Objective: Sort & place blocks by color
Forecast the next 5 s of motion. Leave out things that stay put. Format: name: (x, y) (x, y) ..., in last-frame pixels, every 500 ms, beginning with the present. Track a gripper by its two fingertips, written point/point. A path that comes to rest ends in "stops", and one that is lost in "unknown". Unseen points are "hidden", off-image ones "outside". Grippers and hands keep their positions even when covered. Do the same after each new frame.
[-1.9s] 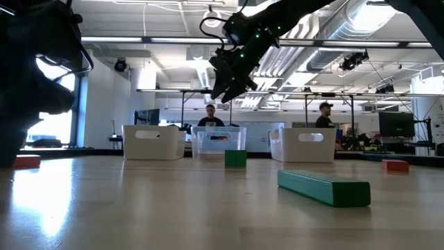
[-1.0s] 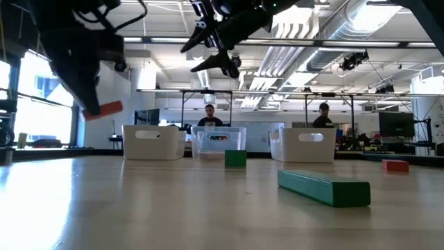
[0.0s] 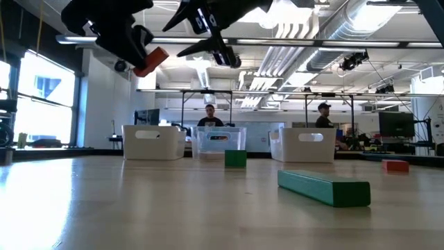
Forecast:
long red block: (151, 62) (160, 53) (164, 52) (167, 56) (186, 70) (230, 96) (265, 117) hidden hidden hidden hidden
robot's left gripper: (152, 66)/(147, 65) (162, 57)/(157, 56) (168, 54)/(162, 56) (169, 55)/(162, 58) (172, 52)/(164, 56) (171, 54)/(166, 56) (169, 62)/(169, 60) (165, 69)/(169, 66) (160, 74)/(162, 71) (154, 78)/(156, 77) (153, 79)/(155, 77)
robot's right gripper: (165, 32)/(177, 54) (166, 34)/(179, 56) (165, 41)/(178, 62) (168, 57)/(170, 60) (183, 75)/(186, 79) (241, 112)/(244, 113) (277, 119)/(279, 119) (295, 121)/(297, 121) (297, 127)/(302, 125) (289, 116)/(298, 115) (279, 96)/(291, 97)

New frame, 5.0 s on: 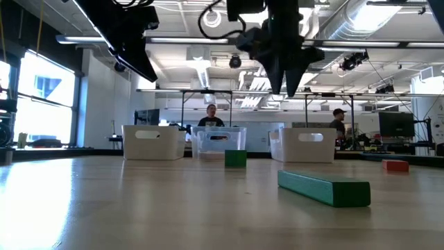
long green block: (323, 188) (323, 188) (323, 188) (323, 188) (325, 188) (315, 182) (257, 159) (224, 126) (196, 90) (187, 72) (190, 75)
robot's left gripper: (153, 79)/(155, 77) (154, 79)/(155, 77) (154, 78)/(156, 77) (155, 78)/(155, 77) (154, 78)/(155, 77) (154, 78)/(155, 77) (153, 79)/(154, 77) (135, 89)/(138, 88) (141, 86)/(148, 82) (159, 77)/(167, 72) (163, 79)/(170, 71)
robot's right gripper: (279, 96)/(291, 97) (268, 70)/(292, 79) (270, 73)/(308, 88) (280, 130)/(323, 138) (288, 190)/(333, 190) (306, 190)/(319, 190) (245, 161)/(254, 162) (215, 128)/(220, 130) (189, 87)/(192, 89) (179, 68)/(182, 71) (185, 73)/(188, 75)

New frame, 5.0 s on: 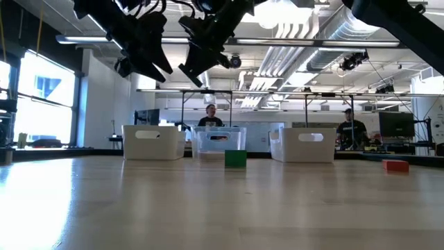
long green block: (190, 75) (191, 75) (189, 74) (187, 73) (188, 73) (187, 77) (171, 95) (155, 114) (146, 130) (140, 142) (140, 142)
robot's left gripper: (163, 79)/(170, 71) (163, 79)/(171, 68) (170, 69)/(178, 56) (172, 68)/(179, 57) (177, 72)/(182, 64) (179, 69)/(180, 67) (166, 87)/(167, 85) (147, 106)/(149, 106) (145, 107)/(151, 106) (133, 79)/(137, 76) (97, 42)/(99, 31)
robot's right gripper: (185, 73)/(188, 75) (186, 74)/(188, 75) (183, 71)/(185, 72) (181, 69)/(184, 71) (183, 71)/(186, 73) (184, 72)/(187, 73) (186, 74)/(195, 75) (182, 70)/(192, 74) (174, 63)/(186, 69) (171, 56)/(185, 64) (179, 60)/(192, 67)

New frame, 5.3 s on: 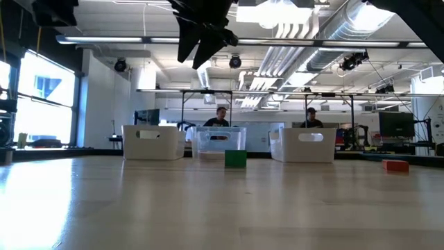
robot's left gripper: (71, 20)/(73, 3) (30, 19)/outside outside outside outside outside outside outside outside outside outside
robot's right gripper: (182, 62)/(194, 68) (183, 63)/(195, 68) (191, 70)/(201, 73) (195, 75)/(205, 78) (195, 75)/(205, 78) (195, 75)/(205, 78) (195, 75)/(205, 78) (195, 75)/(205, 78) (195, 80)/(205, 82) (198, 92)/(208, 95) (193, 86)/(204, 94)

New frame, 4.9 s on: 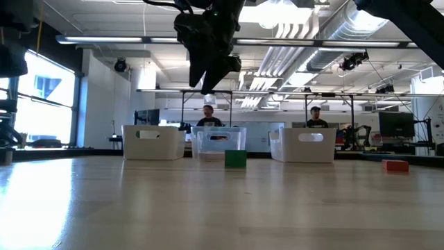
plain wooden block: hidden (83, 47) (100, 30) hidden hidden hidden hidden hidden hidden (149, 20) (185, 65)
robot's left gripper: outside (71, 65)/(61, 58) (118, 29)/(115, 24) outside outside outside outside outside outside outside outside
robot's right gripper: (194, 87)/(204, 94) (181, 65)/(192, 78) (149, 16)/(159, 39) outside/(137, 7) outside outside outside outside outside (137, 12)/(144, 25) (176, 63)/(183, 70)

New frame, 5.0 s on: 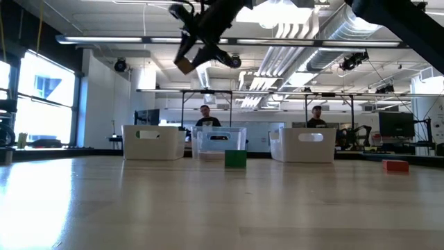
plain wooden block: (185, 65) (214, 95) (215, 117) (216, 139) (216, 152) stops
robot's left gripper: outside (144, 7)/(151, 7) (152, 34)/(160, 36) (155, 50)/(163, 53) (153, 40)/(161, 41) (152, 44)/(158, 44) (151, 48)/(156, 48) (152, 47)/(157, 46) (154, 44)/(159, 43) (155, 47)/(160, 47) (157, 56)/(162, 58)
robot's right gripper: (176, 63)/(183, 70) (205, 97)/(211, 98) (216, 127)/(222, 128) (213, 129)/(223, 130) (213, 104)/(228, 109) (241, 102)/(258, 101) (259, 102)/(275, 97) (307, 111)/(322, 103) (355, 120)/(378, 113) (375, 144)/(403, 142) (381, 164)/(412, 165)

